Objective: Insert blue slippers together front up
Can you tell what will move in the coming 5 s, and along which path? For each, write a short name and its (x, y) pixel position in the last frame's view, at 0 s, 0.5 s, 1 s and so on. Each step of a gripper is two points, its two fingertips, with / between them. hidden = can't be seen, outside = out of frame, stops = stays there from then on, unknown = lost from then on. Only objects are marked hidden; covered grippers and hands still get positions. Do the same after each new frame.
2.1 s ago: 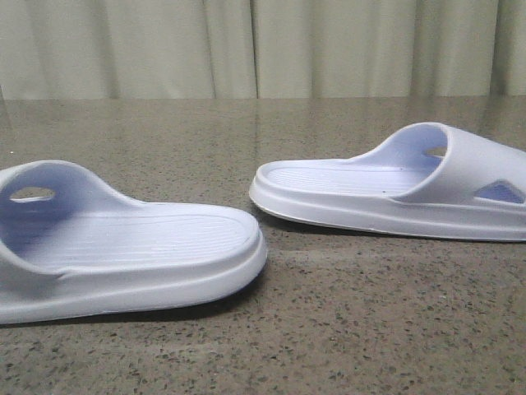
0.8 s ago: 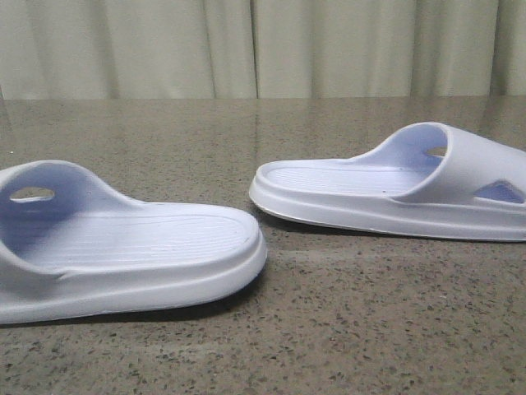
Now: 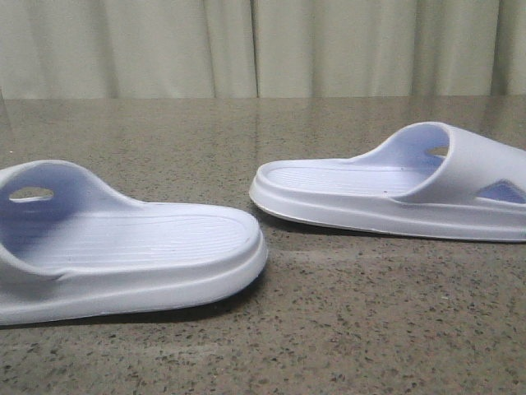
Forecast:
pale blue slipper: (111, 249) (111, 249) (111, 249) (111, 249) (111, 249) (111, 249) (111, 249) (111, 249) (112, 248) (116, 243) (100, 216)

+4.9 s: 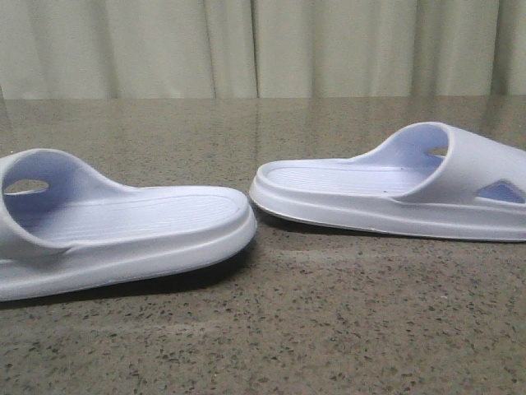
pale blue slipper: (104, 227) (88, 154) (97, 68) (95, 70) (95, 72) (97, 68) (98, 66) (99, 65) (100, 63) (107, 50) (148, 38)
pale blue slipper: (406, 188) (406, 188) (406, 188) (406, 188) (406, 188) (406, 188) (395, 189) (389, 170) (398, 107) hidden hidden
right gripper: outside outside outside outside outside outside (519, 72)/(518, 160) (504, 76)/(517, 164) (498, 71)/(514, 99) outside outside

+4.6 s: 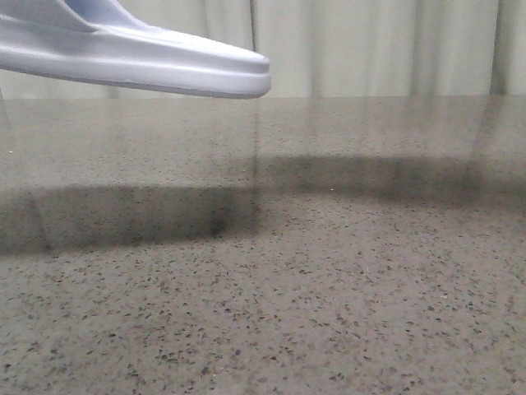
pale blue slipper: (108, 48) (159, 35) (209, 22) (259, 10) (236, 26) (220, 40) (230, 41) (233, 42) (227, 55) (233, 47) (219, 75)
pale blue slipper: hidden hidden hidden hidden hidden (349, 8) (360, 10) (356, 11) (369, 48) (378, 31) (376, 53)

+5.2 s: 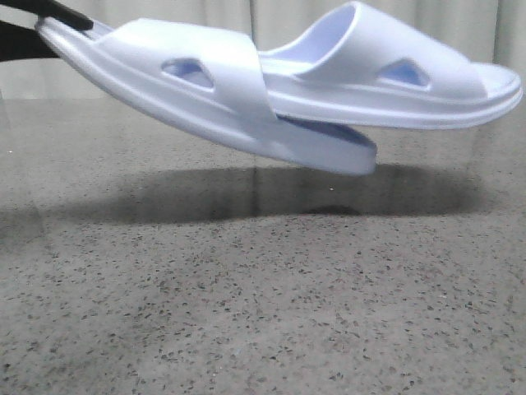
pale blue slipper: (207, 97) (219, 143) (220, 154) (221, 166) (222, 177) stops
pale blue slipper: (370, 79) (360, 113) (357, 117) (355, 121) (352, 125) stops
left gripper: (91, 26)/(69, 53) (108, 97)/(85, 120) outside outside outside outside outside outside outside outside outside

